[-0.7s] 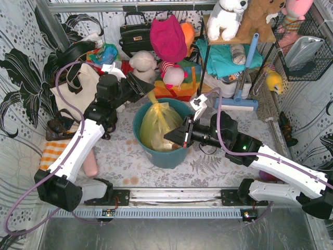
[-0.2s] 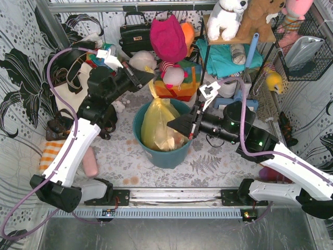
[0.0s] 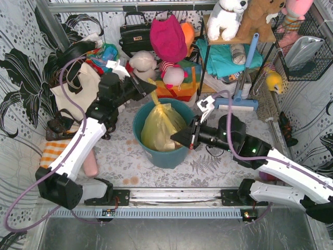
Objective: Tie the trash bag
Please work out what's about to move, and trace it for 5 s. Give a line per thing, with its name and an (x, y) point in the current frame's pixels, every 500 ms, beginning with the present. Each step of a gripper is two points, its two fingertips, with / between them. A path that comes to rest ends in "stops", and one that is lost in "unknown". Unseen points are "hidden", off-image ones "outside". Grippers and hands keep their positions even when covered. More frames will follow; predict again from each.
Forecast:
robot's left gripper: (155, 85)/(155, 85) (154, 73)/(154, 73) (157, 83)/(157, 83) (160, 88)/(160, 88) (164, 89)/(164, 89) (164, 87)/(164, 87) (160, 86)/(160, 86) (156, 79)/(156, 79) (157, 92)/(159, 92) (137, 72)/(152, 71) (106, 97)/(125, 91)
robot's right gripper: (171, 136)/(171, 136) (174, 126)/(174, 126) (173, 133)/(173, 133) (177, 139)/(177, 139) (170, 135)/(178, 132) (171, 129)/(171, 129) (176, 133)/(176, 133) (177, 126)/(177, 126) (179, 138)/(179, 138) (184, 123)/(192, 119) (192, 105)/(213, 103)

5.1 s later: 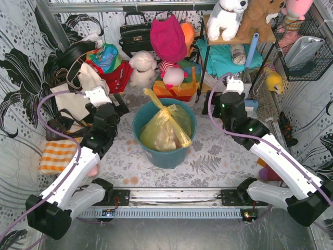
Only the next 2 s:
robot's left gripper: (102, 106)/(121, 99) (97, 128)/(114, 121) (103, 121)/(120, 117) (105, 120)/(122, 118) (106, 120)/(123, 118)
robot's right gripper: (205, 102)/(225, 103) (236, 133)/(254, 135) (236, 123)/(254, 125) (232, 121)/(250, 121) (234, 120)/(251, 122)

